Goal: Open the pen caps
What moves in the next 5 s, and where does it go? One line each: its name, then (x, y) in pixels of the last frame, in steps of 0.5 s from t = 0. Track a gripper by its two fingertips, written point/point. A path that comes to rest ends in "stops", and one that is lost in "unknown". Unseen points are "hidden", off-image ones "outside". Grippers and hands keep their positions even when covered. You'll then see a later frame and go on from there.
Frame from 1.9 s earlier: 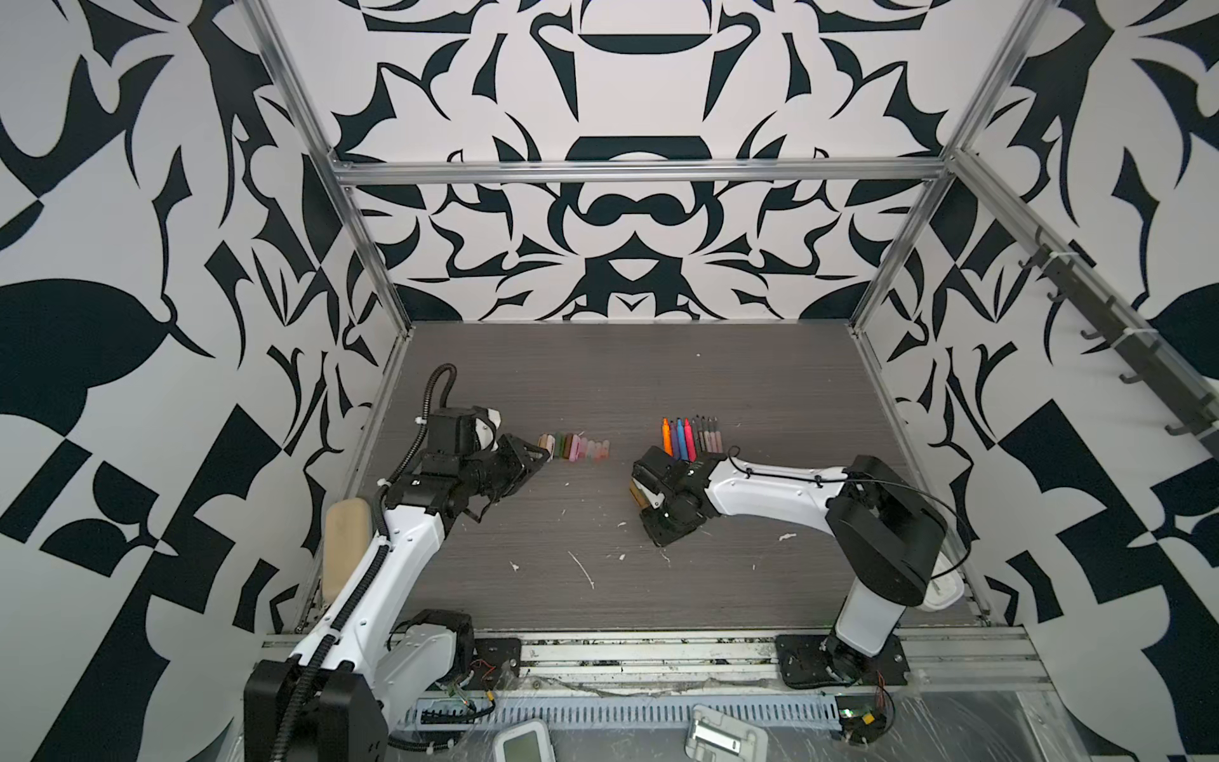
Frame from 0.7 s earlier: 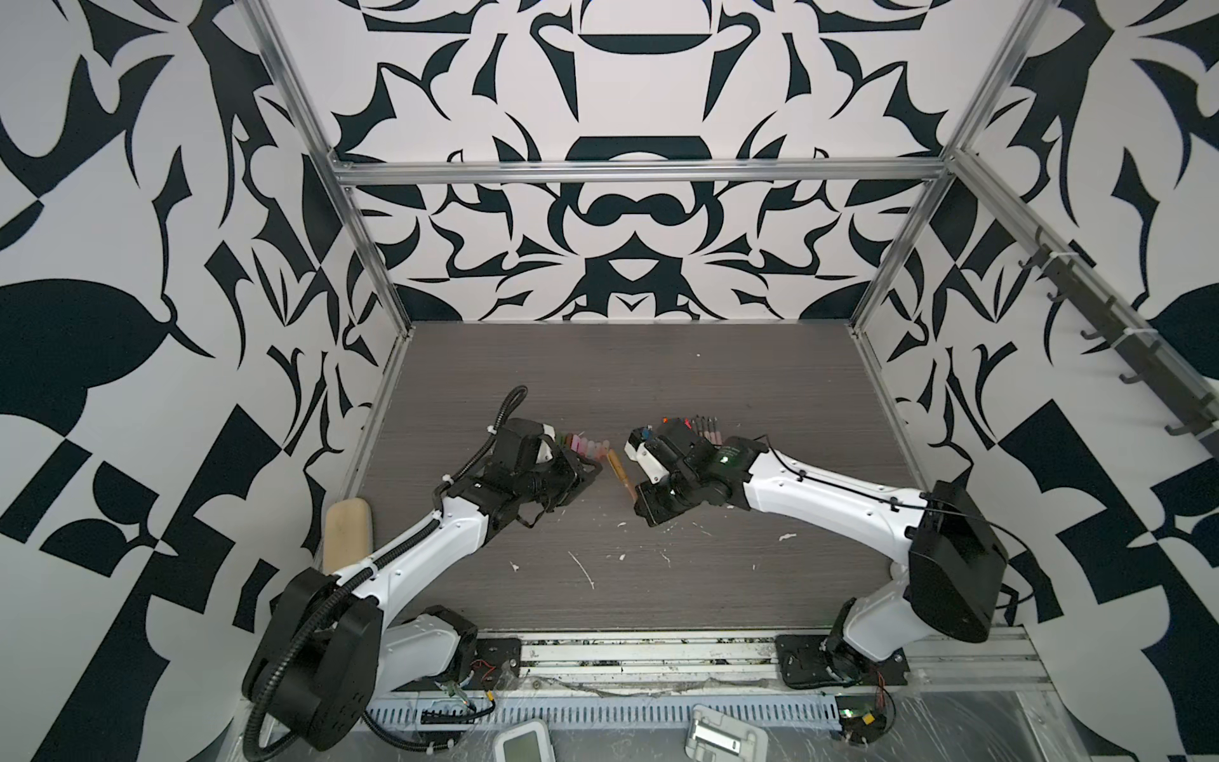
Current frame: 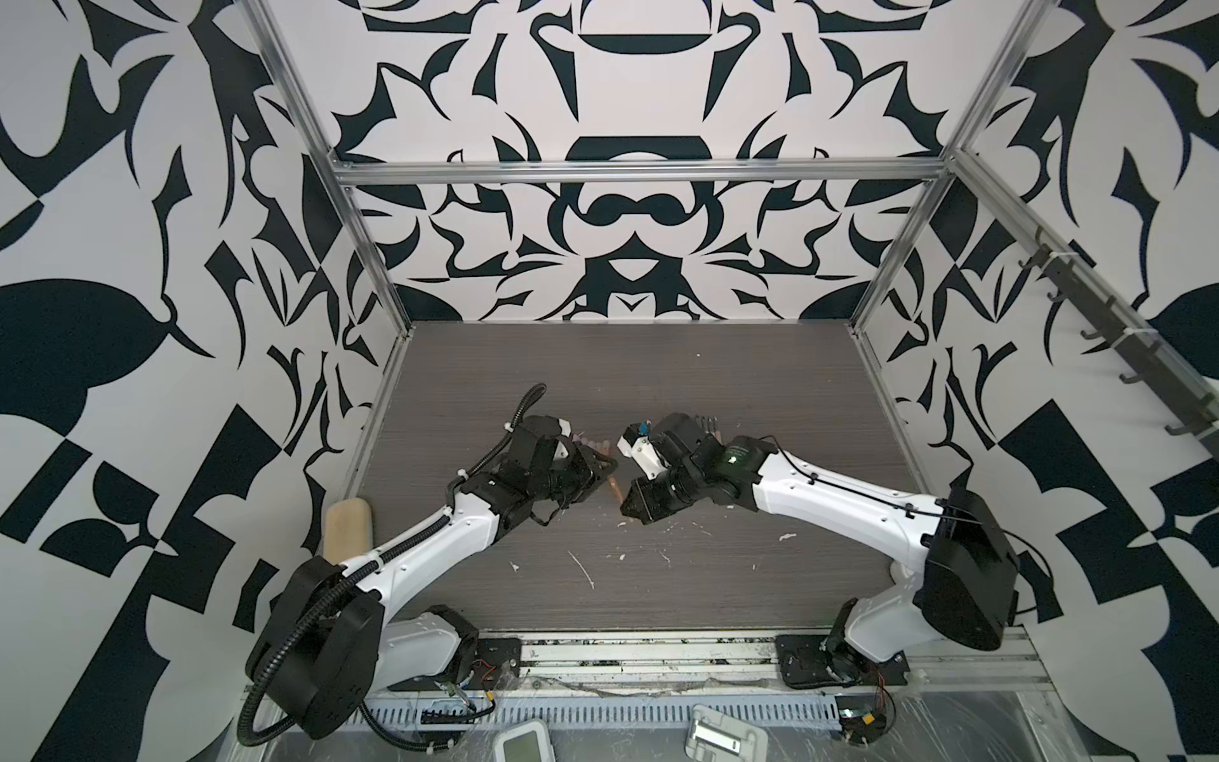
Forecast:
brown pen body: (617, 491) (617, 491) (615, 490) (616, 485) (617, 480) (617, 473) (627, 483) (651, 518) (665, 526) stops
brown pen cap: (608, 471) (608, 471) (608, 471) (608, 466) (608, 461) (607, 454) (606, 450) hidden hidden hidden (535, 448)
robot's left gripper: (609, 473)/(617, 464) (613, 468)/(616, 464) (614, 471)/(618, 467) (615, 472)/(619, 468) (614, 462)/(618, 459) (611, 449)/(616, 445) (606, 446)/(610, 442) (540, 403)/(544, 399) (525, 420)/(530, 417) (525, 444)/(530, 442) (527, 447)/(532, 445)
robot's right gripper: (623, 510)/(626, 509) (622, 510)/(625, 508) (618, 507)/(626, 503) (616, 507)/(621, 505) (617, 502)/(620, 501) (617, 489)/(620, 488) (621, 484)/(624, 483) (660, 537)/(663, 536) (674, 545)/(677, 544) stops

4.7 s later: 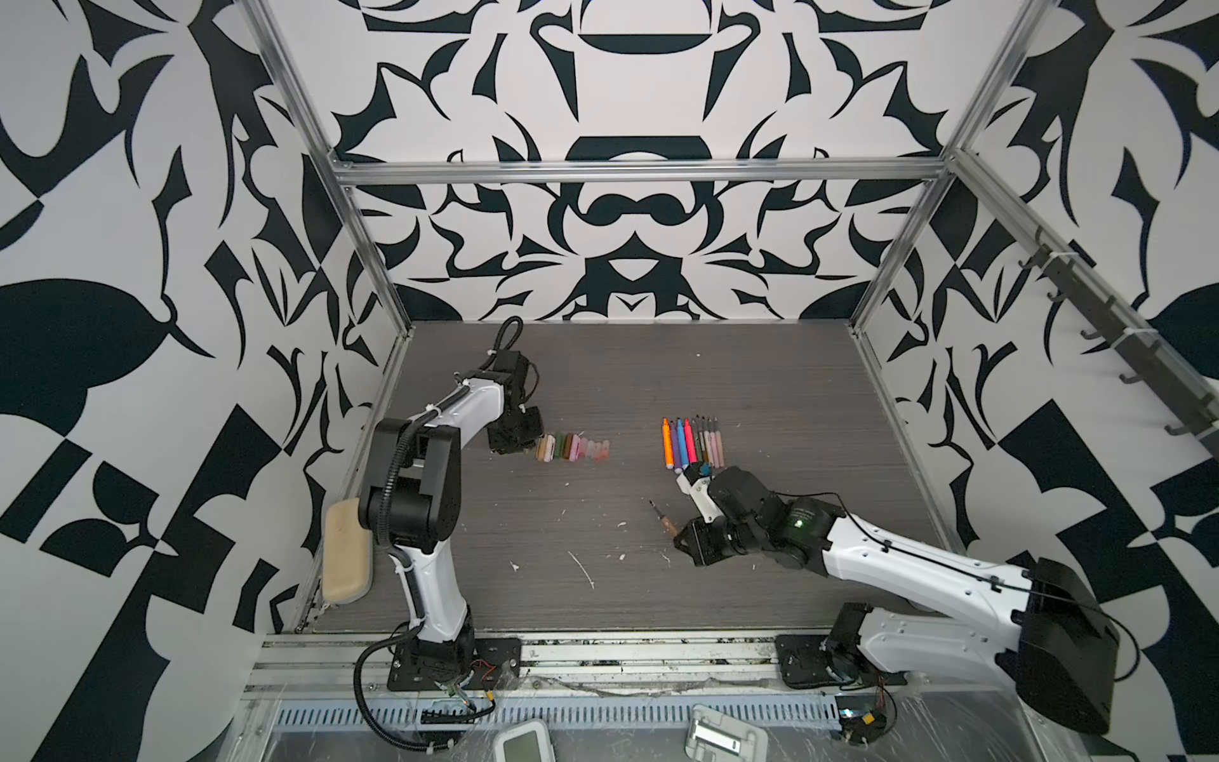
brown pen body: (667, 524) (667, 524) (667, 524) (667, 524) (667, 524) (676, 512) (719, 472) (745, 442) (734, 442) stops
robot's left gripper: (526, 447)/(531, 445) (526, 450)/(532, 448) (525, 453)/(535, 450) (525, 451)/(534, 448) (518, 436)/(521, 435) (519, 449)/(523, 448) (526, 464)/(530, 462) (554, 451)/(559, 450) stops
robot's right gripper: (676, 544)/(679, 543) (676, 545)/(679, 544) (676, 545)/(679, 544) (676, 545)/(679, 544) (676, 545)/(679, 544) (681, 544)/(683, 543) (718, 468)/(722, 468) (738, 452)/(740, 453) stops

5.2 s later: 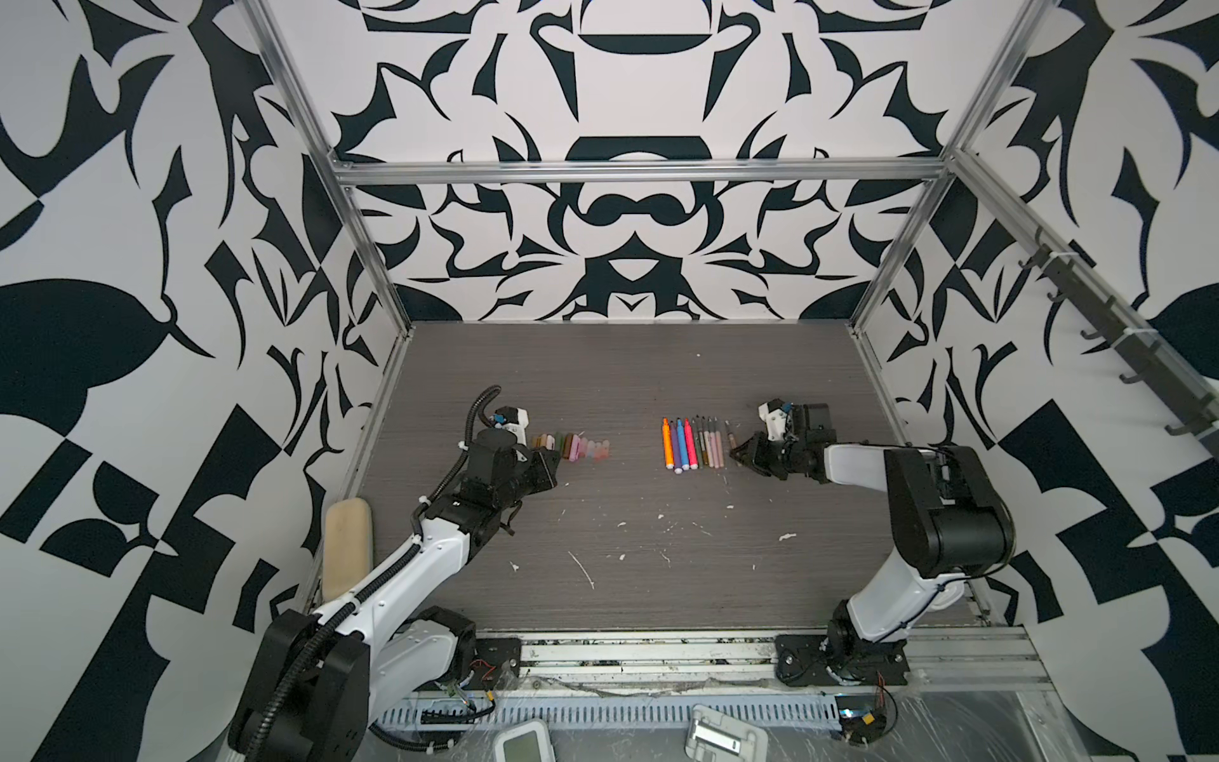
robot's left gripper: (555, 455)/(559, 454) (555, 456)/(559, 455) (556, 456)/(559, 455) (556, 456)/(559, 455) (556, 456)/(559, 455) (546, 455)/(561, 450) (478, 441)/(524, 418) (413, 468)/(460, 432) (435, 451)/(486, 439) (421, 444)/(470, 430) (425, 437)/(472, 423)
robot's right gripper: (731, 454)/(733, 455) (725, 451)/(736, 457) (727, 451)/(731, 454) (725, 447)/(730, 450) (723, 444)/(730, 448) (739, 439)/(748, 442) (780, 431)/(807, 435) (807, 447)/(843, 456) (796, 461)/(827, 464) (771, 433)/(817, 435) (765, 434)/(810, 434)

